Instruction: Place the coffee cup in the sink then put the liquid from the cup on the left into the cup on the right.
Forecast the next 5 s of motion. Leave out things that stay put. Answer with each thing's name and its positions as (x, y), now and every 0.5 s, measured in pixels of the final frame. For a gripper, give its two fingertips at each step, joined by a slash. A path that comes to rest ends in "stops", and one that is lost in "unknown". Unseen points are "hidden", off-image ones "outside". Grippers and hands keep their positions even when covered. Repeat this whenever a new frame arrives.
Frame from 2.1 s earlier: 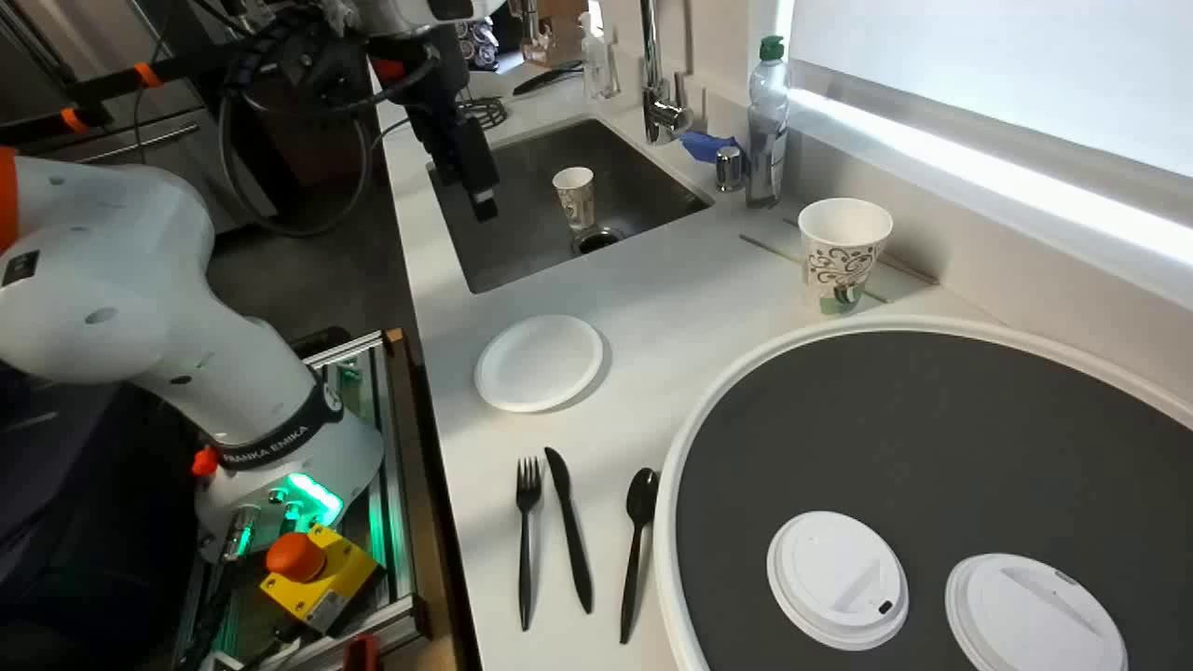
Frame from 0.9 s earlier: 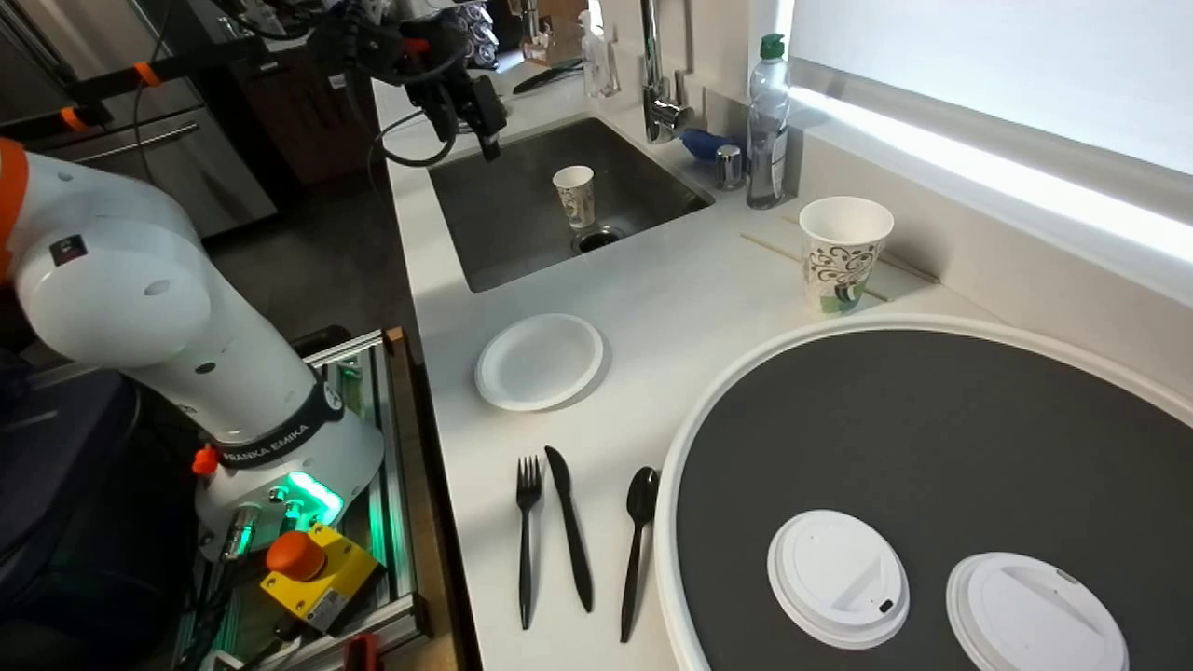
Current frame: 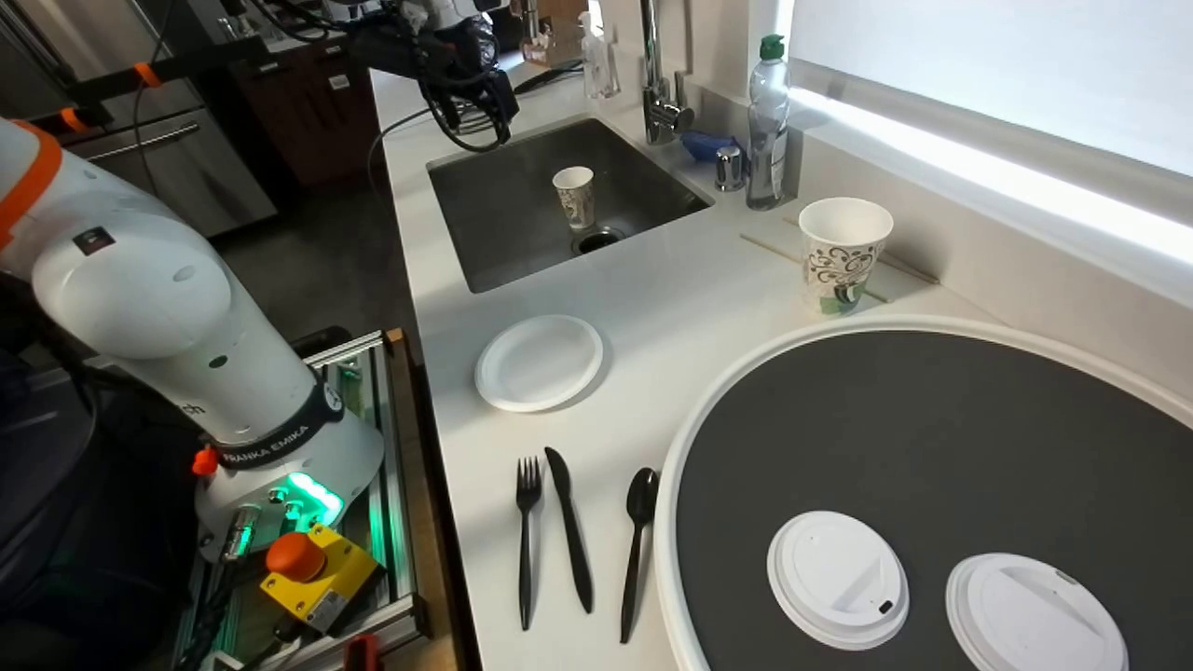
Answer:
large patterned paper coffee cup: (843, 255) (843, 255) (843, 255) (843, 255) (843, 255) (843, 255) (843, 255) (844, 255) (844, 255) (827, 237) (788, 203)
gripper: (504, 141)/(458, 128) (511, 143)/(467, 130) (608, 150)/(570, 138) (708, 184)/(676, 166) (778, 178)/(743, 162) (810, 191)/(773, 174) (837, 193)/(799, 178) (833, 199)/(817, 192) (837, 207)/(822, 199) (830, 208)/(829, 207) (772, 159)/(771, 158)

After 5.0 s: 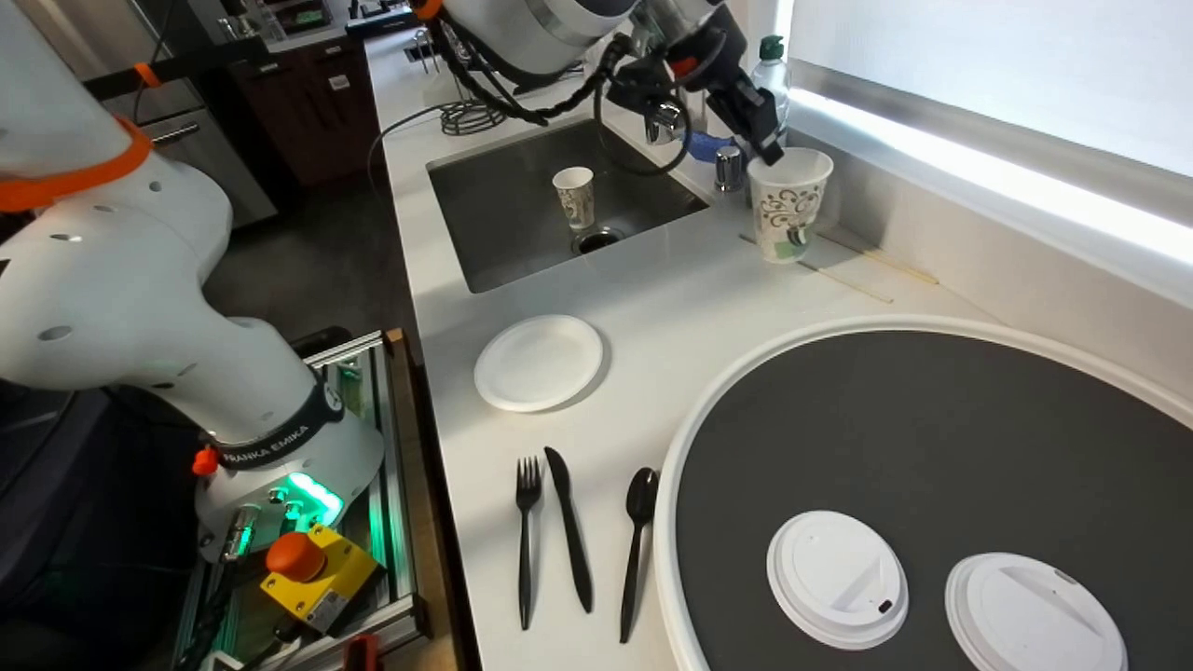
large patterned paper coffee cup: (788, 203) (669, 157) (608, 168) (604, 177) (601, 186) (597, 189) (594, 180) (594, 192) (597, 205) (601, 213) (604, 221)
gripper: (772, 159)/(771, 158) (649, 117)/(647, 117) (592, 135)/(591, 135) (582, 157)/(581, 157) (585, 162)/(584, 162) (585, 160)/(584, 160) (580, 148)/(578, 148) (575, 163)/(574, 163) (586, 187)/(585, 187) (586, 187)/(585, 187) (591, 200)/(590, 200)

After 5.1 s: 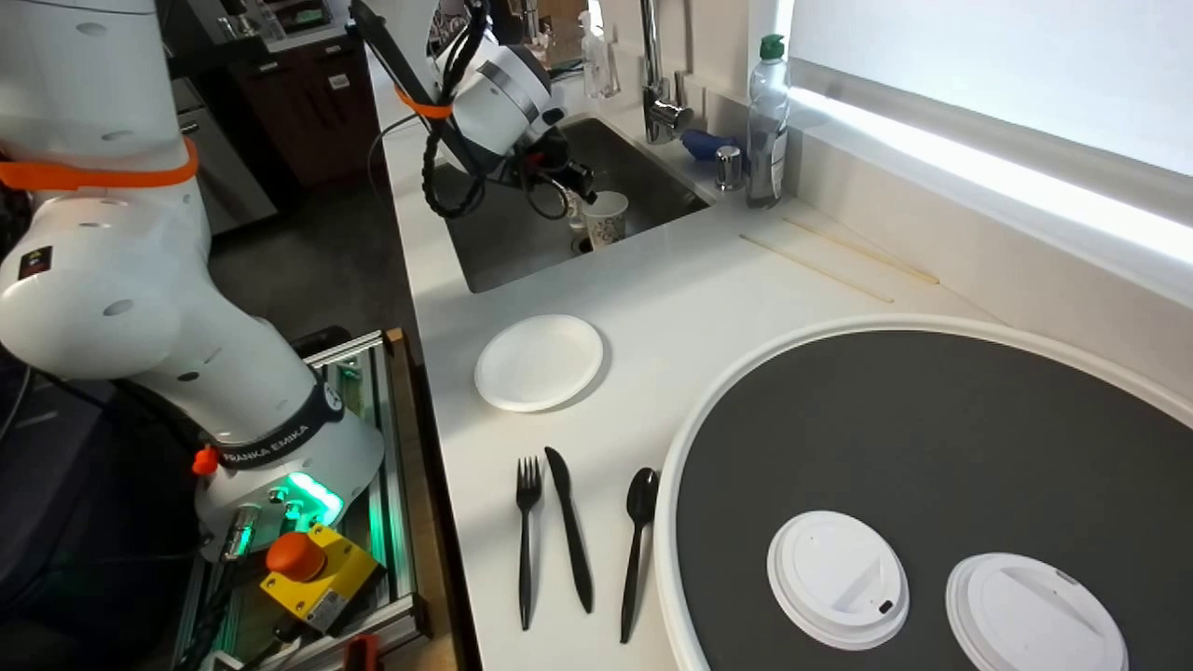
gripper: (592, 201)/(591, 200) (601, 205)/(600, 205) (610, 205)/(595, 201) (616, 191)/(590, 183) (610, 169)/(582, 162) (587, 169)/(558, 164) (588, 175)/(560, 169) (594, 180)/(566, 173) (593, 186)/(577, 181) (593, 188)/(582, 185) (589, 185)/(588, 184)

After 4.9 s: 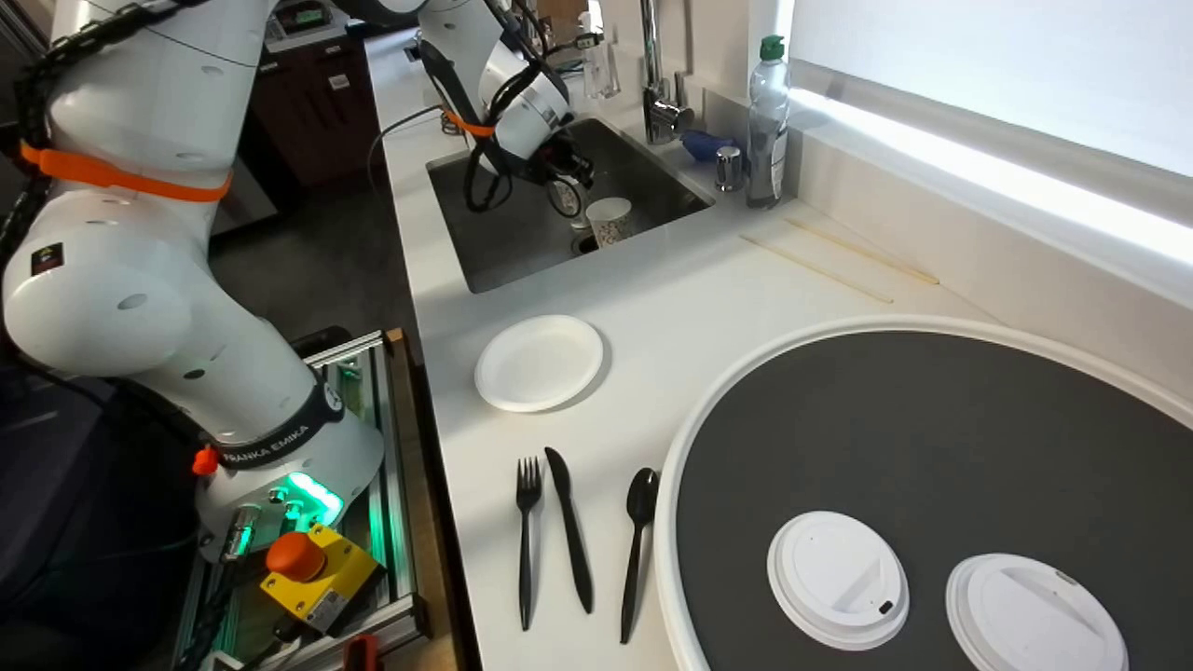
patterned paper cup: (572, 198) (574, 194) (584, 174) (591, 154) (600, 130) (607, 141) (611, 151) (609, 161) (600, 170) (600, 175) (594, 180)
gripper: (589, 185)/(588, 185) (590, 182)/(589, 182) (595, 157)/(593, 157) (596, 134)/(595, 134) (605, 104)/(604, 104) (611, 111)/(610, 111) (617, 118)/(616, 119) (612, 128)/(611, 129) (603, 140)/(601, 141) stops

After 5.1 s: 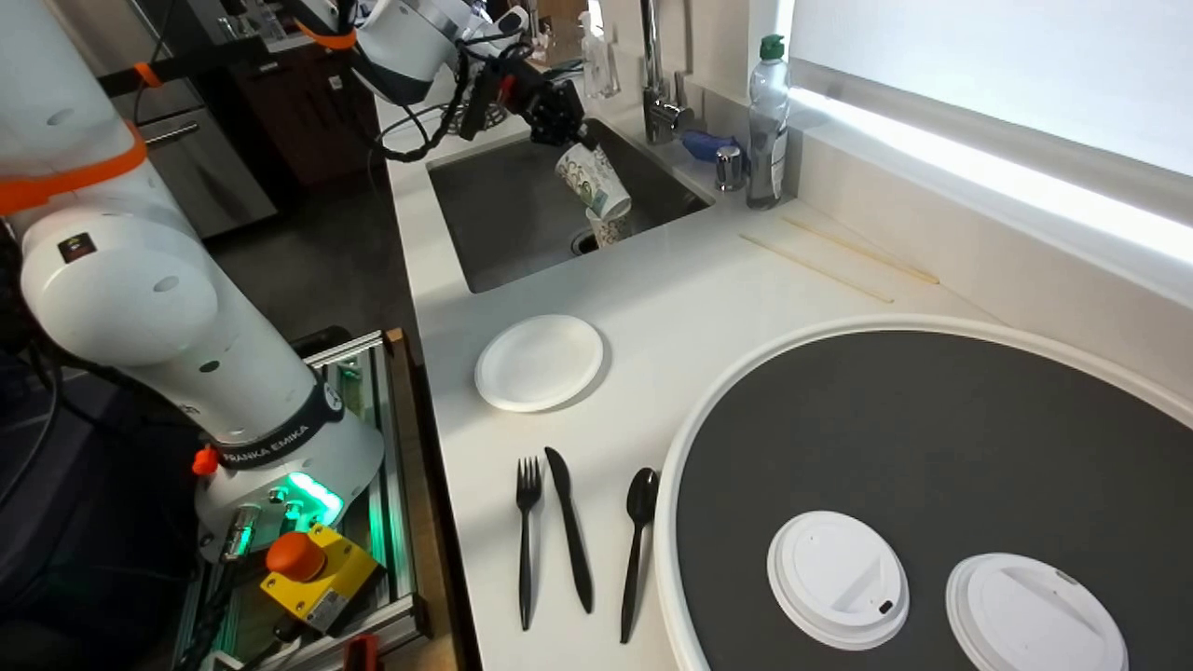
patterned paper cup: (593, 181) (592, 181) (595, 181) (603, 180) (612, 178) (618, 173) (621, 169) (620, 165) stops
gripper: (595, 146)/(594, 147) (593, 147)/(592, 148) (596, 149)/(595, 150) (604, 146)/(603, 148) (612, 144)/(611, 146) (616, 139)/(615, 141) (618, 135)/(617, 137) (615, 131)/(615, 133) stops

